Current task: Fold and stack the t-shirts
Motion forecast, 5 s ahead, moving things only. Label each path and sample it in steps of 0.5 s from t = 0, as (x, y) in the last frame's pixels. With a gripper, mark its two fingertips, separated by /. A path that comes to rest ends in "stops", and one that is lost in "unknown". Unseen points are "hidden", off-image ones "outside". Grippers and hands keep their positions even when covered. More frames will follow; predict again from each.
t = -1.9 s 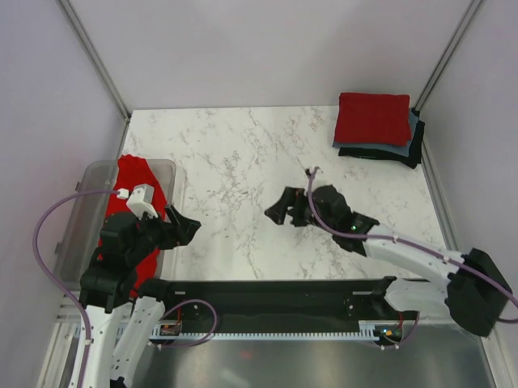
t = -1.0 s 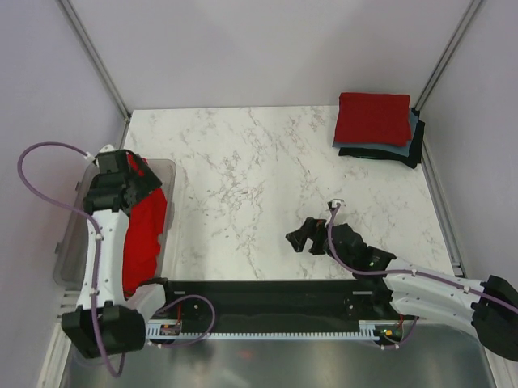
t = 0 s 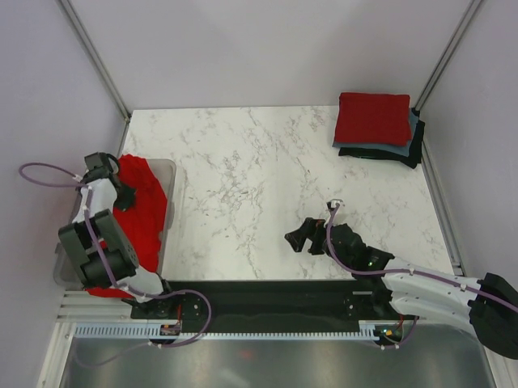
bright red t-shirt: (134, 224) (175, 188) (217, 201) (255, 220) (263, 224) (263, 224) (263, 224) (263, 224) (261, 224) (257, 224) (257, 224)
clear plastic bin: (117, 222) (118, 221) (127, 217) (157, 208) (164, 206) (164, 206) (164, 206) (164, 206) (162, 207) (157, 209) (157, 209)
robot's left gripper: (133, 203)/(133, 203) (195, 89)/(195, 89) (325, 203)/(325, 203) (360, 232)/(374, 238) (259, 159)/(278, 156) (182, 204)/(198, 195) (175, 210)/(189, 200) (155, 215)/(165, 202) (128, 228)/(129, 209) (130, 231)/(129, 212) (135, 231)/(134, 213)
robot's right gripper: (286, 236)/(306, 235) (300, 228)/(318, 228) (359, 199)/(376, 206) (371, 210)/(390, 218) (313, 233)/(340, 237) (292, 257)/(317, 254) (284, 266)/(298, 262) (299, 260)/(299, 260) (344, 212)/(344, 212) (297, 235)/(317, 232) (300, 235)/(315, 233)

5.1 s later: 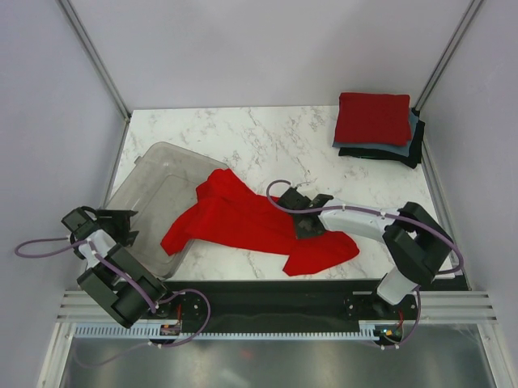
bright red t-shirt: (257, 224) (254, 221) (241, 205) (256, 204) (259, 205) (263, 208) (262, 209) (261, 209) (261, 209) (261, 209) (257, 198)
clear plastic bin: (157, 209) (153, 211) (137, 217) (139, 216) (141, 215) (145, 212) stops
robot's left gripper: (136, 231)/(135, 213) (133, 233)/(132, 214) (124, 247)/(117, 228) (123, 245)/(115, 227) (127, 233)/(120, 215) (123, 186)/(128, 168) (201, 212)/(216, 206) (206, 238)/(222, 236) (207, 243)/(221, 241) (216, 241)/(216, 241) (213, 176)/(213, 176)
robot's right gripper: (303, 234)/(312, 233) (318, 227)/(319, 227) (385, 207)/(385, 207) (411, 197)/(411, 197) (410, 196)/(410, 196) (351, 207)/(351, 207) (336, 213)/(336, 213) (337, 217)/(337, 217) (337, 218)/(337, 218) (337, 219)/(337, 219) (338, 181)/(338, 181)

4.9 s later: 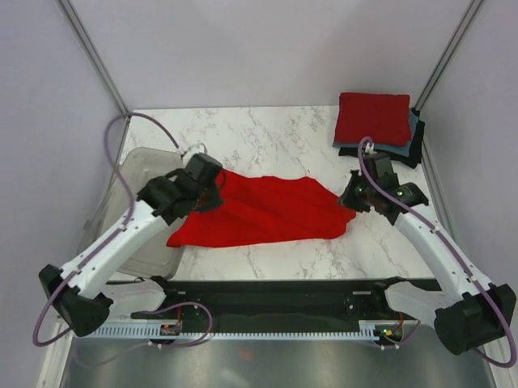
bright red t-shirt: (261, 209) (244, 155) (305, 211) (322, 275) (290, 244) (283, 233) stops
clear plastic bin: (145, 212) (146, 212) (146, 212) (146, 212) (146, 212) (150, 208) (152, 206) (150, 206) (129, 201) (122, 199) (122, 199)
robot's left gripper: (218, 200)/(218, 200) (149, 128)/(149, 128) (83, 155)/(83, 155) (126, 168)/(126, 168) (207, 139)/(207, 139) (208, 160)/(221, 152) (193, 161)/(206, 154) (213, 205)/(224, 200) (186, 187)/(197, 180) (194, 169)/(206, 163) (225, 180)/(237, 176)
robot's right gripper: (338, 202)/(338, 202) (405, 90)/(405, 90) outside outside (352, 97)/(352, 97) (332, 107)/(358, 112) (327, 158)/(352, 162) (321, 188)/(345, 194) (320, 188)/(344, 194) (317, 186)/(341, 191) (313, 172)/(337, 175)

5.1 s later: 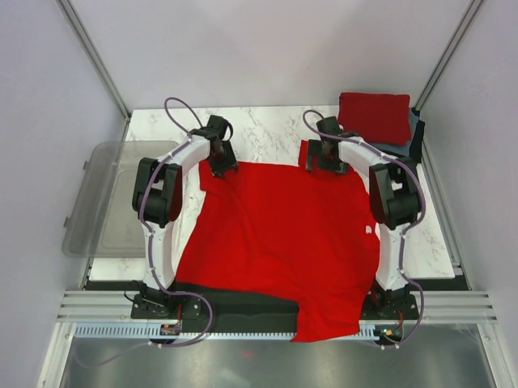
bright red t-shirt: (283, 234) (274, 216) (274, 205) (274, 205) (274, 205) (274, 205) (274, 205) (274, 205) (275, 205) stops
robot's left gripper: (225, 178)/(236, 173) (212, 161)/(222, 155) (206, 154)/(218, 146) (198, 217)/(211, 211) (190, 267)/(205, 256) (183, 262)/(193, 251) (187, 260)/(192, 253) (192, 248)/(192, 248) (192, 244)/(192, 244) stops
robot's right gripper: (312, 172)/(336, 174) (297, 146)/(320, 148) (288, 132)/(311, 134) (303, 177)/(331, 181) (296, 247)/(323, 249) (314, 242)/(341, 252) (307, 249)/(333, 258) (312, 256)/(338, 266) (312, 243)/(337, 252) (311, 206)/(336, 213) (325, 256)/(348, 263)

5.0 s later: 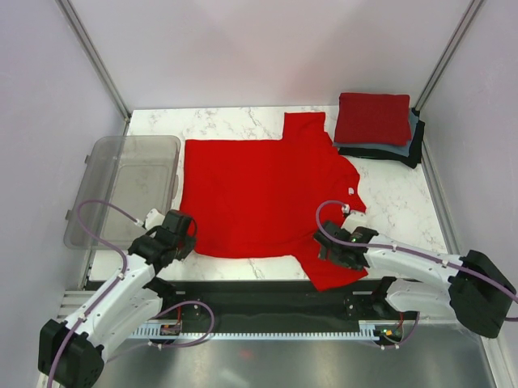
bright red t-shirt: (275, 200) (274, 200) (273, 196) (269, 185) (274, 179) (275, 177) (275, 177) (275, 177) (278, 179) (279, 174) (285, 163)
robot's left gripper: (192, 244)/(192, 244) (193, 244)/(193, 244) (199, 244)/(199, 244) (200, 223)/(200, 223) (195, 202)/(195, 202) (193, 185)/(208, 178) (187, 217)/(203, 207) (189, 230)/(205, 219) (188, 221)/(200, 210) (196, 213)/(196, 213) (183, 184)/(183, 184)
robot's right gripper: (326, 255)/(349, 262) (332, 258)/(332, 258) (334, 255)/(334, 255) (329, 215)/(329, 215) (335, 190)/(335, 190) (319, 157)/(340, 162) (348, 202)/(369, 212) (350, 213)/(365, 223) (363, 216)/(363, 216) (362, 218)/(362, 218) (380, 172)/(380, 172)

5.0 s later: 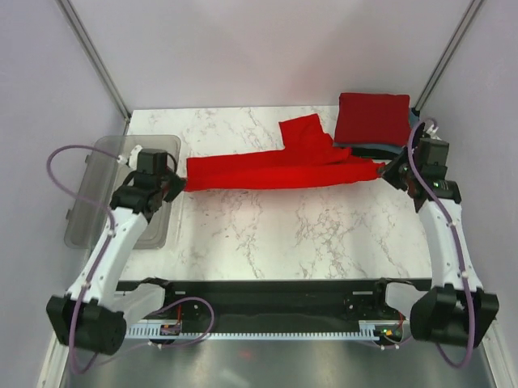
bright red t-shirt: (285, 162) (280, 207) (282, 215) (283, 217) (283, 217) (283, 217) (283, 217) (283, 217) (287, 215) stops
robot's left gripper: (183, 184)/(183, 184) (191, 244)/(191, 244) (191, 256)/(198, 246) (178, 222)/(198, 204) (189, 209)/(212, 196) (185, 199)/(206, 185) (183, 199)/(203, 184) (185, 201)/(205, 186) (192, 197)/(214, 184) (194, 184)/(216, 173) (194, 178)/(215, 168)
robot's right gripper: (380, 172)/(380, 172) (370, 231)/(370, 231) (371, 229)/(388, 252) (367, 177)/(387, 194) (304, 147)/(328, 149) (299, 144)/(320, 143) (303, 133)/(323, 135) (307, 134)/(307, 134) (337, 118)/(337, 118) (358, 131)/(358, 131) (361, 138)/(361, 138)

